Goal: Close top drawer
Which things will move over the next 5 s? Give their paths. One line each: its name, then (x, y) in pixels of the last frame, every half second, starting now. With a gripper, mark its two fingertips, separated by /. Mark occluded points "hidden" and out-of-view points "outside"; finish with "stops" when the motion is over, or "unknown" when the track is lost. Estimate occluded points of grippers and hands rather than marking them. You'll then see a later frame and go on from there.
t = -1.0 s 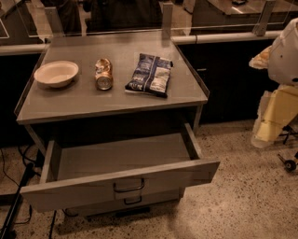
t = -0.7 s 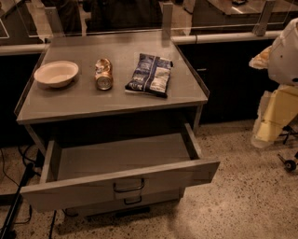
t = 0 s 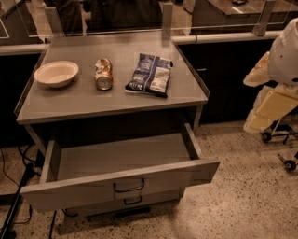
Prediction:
robot gripper with yellow fingers: (245, 82)/(248, 130) (244, 95)/(246, 112) (244, 100)/(245, 106) (244, 101)/(246, 107) (242, 117)/(244, 123) (233, 137)/(234, 144) (230, 144)/(231, 151) (226, 153)/(227, 159) (215, 164)/(216, 170) (211, 166)/(212, 172) (208, 171)/(209, 176)

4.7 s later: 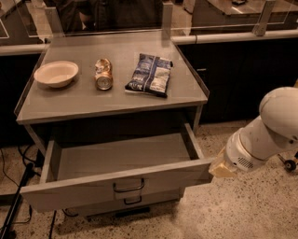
gray top drawer: (122, 163) (122, 163) (122, 160) (121, 156) (120, 152) (120, 149) (119, 147) (119, 143) (118, 140) (117, 137) (118, 137)
robot gripper with yellow fingers: (210, 168)/(211, 173) (207, 172)/(208, 178) (202, 169)/(203, 174) (198, 161)/(199, 166) (194, 154)/(195, 159) (191, 151)/(193, 155) (191, 149)/(192, 154) (190, 146)/(191, 150) (188, 141)/(189, 145) (183, 134)/(185, 139) (183, 134)/(185, 138)

